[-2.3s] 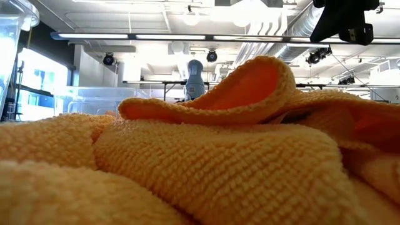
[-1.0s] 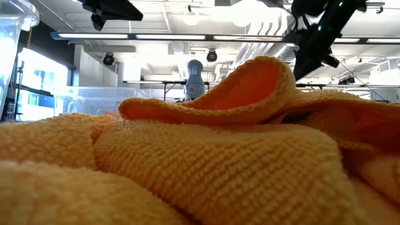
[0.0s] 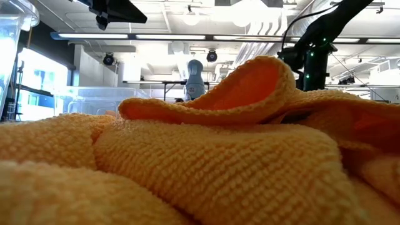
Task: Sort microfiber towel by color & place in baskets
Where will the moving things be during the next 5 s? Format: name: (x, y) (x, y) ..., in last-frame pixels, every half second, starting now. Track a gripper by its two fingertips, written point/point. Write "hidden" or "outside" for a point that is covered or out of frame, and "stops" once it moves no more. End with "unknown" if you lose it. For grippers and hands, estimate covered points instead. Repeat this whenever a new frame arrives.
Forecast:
orange microfiber towel: hidden hidden (296, 71) (268, 51) (241, 46) (220, 42) (211, 37) (197, 31) (164, 25) (134, 36) (120, 69)
robot's left gripper: (147, 20)/(147, 20) (145, 5)/(145, 5) (148, 4)/(148, 4) (150, 0)/outside outside outside outside outside outside (154, 17)/(154, 17) (142, 57)/(142, 57)
robot's right gripper: (309, 124)/(311, 124) (312, 83)/(312, 83) (293, 27)/(293, 27) outside outside outside outside outside outside (255, 14)/(258, 18) (250, 35)/(255, 37)

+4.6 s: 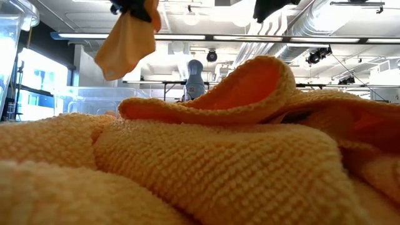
orange microfiber towel: (128, 39) (118, 76) (108, 92) (104, 94) (101, 96) (100, 96) (106, 95) (106, 105) stops
robot's left gripper: (150, 21)/(150, 21) (139, 64)/(139, 64) (126, 92)/(126, 92) (119, 100)/(120, 100) (109, 92)/(110, 93) (98, 98)/(101, 98) (113, 79)/(118, 79) (108, 79)/(112, 80) (108, 79)/(112, 80) (120, 55)/(120, 55) (137, 30)/(137, 30)
robot's right gripper: (255, 21)/(259, 24) (250, 35)/(255, 37) (271, 33)/(274, 34) (284, 67)/(284, 67) (282, 74)/(282, 74) (283, 77)/(283, 77) (287, 79)/(287, 79) (287, 79)/(287, 79) (285, 78)/(285, 78) (303, 88)/(303, 88) (318, 67)/(318, 67)

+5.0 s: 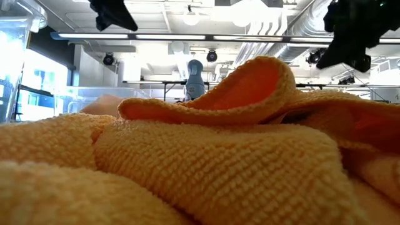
green microfiber towel: hidden hidden hidden hidden hidden hidden (336, 83) (293, 34) (284, 41) (256, 47) (249, 35)
robot's left gripper: (137, 30)/(137, 30) (155, 13)/(155, 13) (166, 17)/(166, 17) (168, 25)/(168, 25) (167, 24)/(167, 24) (167, 24)/(167, 24) (169, 19)/(169, 19) (176, 12)/(176, 12) outside outside outside
robot's right gripper: (318, 67)/(318, 67) (325, 57)/(325, 57) (345, 92)/(345, 92) (340, 95)/(336, 97) (343, 111)/(338, 111) (345, 124)/(344, 123) (327, 56)/(327, 56) outside outside outside outside

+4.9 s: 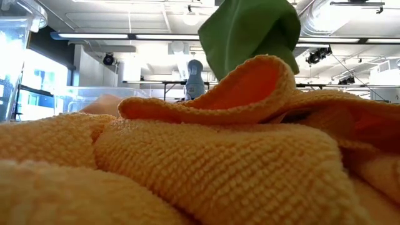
green microfiber towel: (250, 36) (244, 31) (238, 26) (203, 20) (169, 13) (149, 9) hidden hidden hidden hidden hidden
robot's right gripper: outside outside outside (275, 1)/(275, 2) (289, 18)/(287, 26) (286, 47)/(287, 53) (278, 16)/(281, 30) outside/(283, 13) stops

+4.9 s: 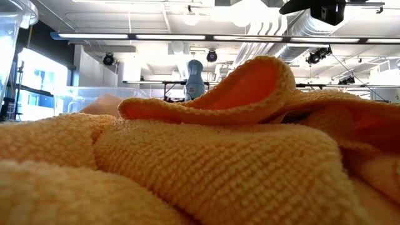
orange microfiber towel: hidden hidden hidden hidden hidden hidden hidden hidden hidden (125, 89) (124, 66)
robot's left gripper: outside outside outside outside outside (140, 19)/(141, 11) (126, 80)/(130, 76) (115, 112)/(125, 110) (100, 149)/(109, 151) (133, 109)/(134, 109) (134, 19)/(134, 19)
robot's right gripper: outside/(282, 12) outside/(282, 12) outside/(283, 14) (283, 2)/(287, 19) (319, 62)/(321, 69) (296, 71)/(295, 73) (291, 43)/(291, 45) (298, 52)/(297, 54) (297, 51)/(296, 53) (297, 50)/(296, 52) (281, 42)/(281, 44)

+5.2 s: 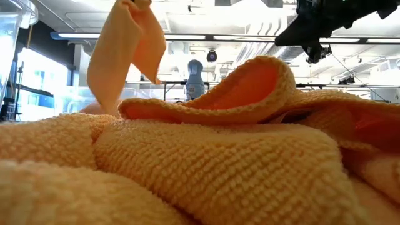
orange microfiber towel: (124, 51) (115, 51) (120, 57) (107, 85) (99, 100) (97, 104) stops
robot's left gripper: (133, 4)/(133, 4) (119, 16)/(119, 16) (122, 24)/(122, 24) (106, 57)/(106, 57) (108, 95)/(108, 95) (108, 109)/(111, 108) (105, 110)/(113, 110) (114, 78)/(123, 77) (130, 53)/(135, 50) (149, 38)/(149, 38) (154, 47)/(154, 47)
robot's right gripper: (275, 43)/(276, 45) (269, 63)/(270, 65) (266, 61)/(266, 63) (266, 61)/(266, 63) (266, 61)/(266, 63) (266, 61)/(266, 63) (266, 61)/(266, 63) (266, 62)/(267, 64) (268, 65)/(269, 66) (268, 65)/(269, 66) (271, 69)/(272, 71)

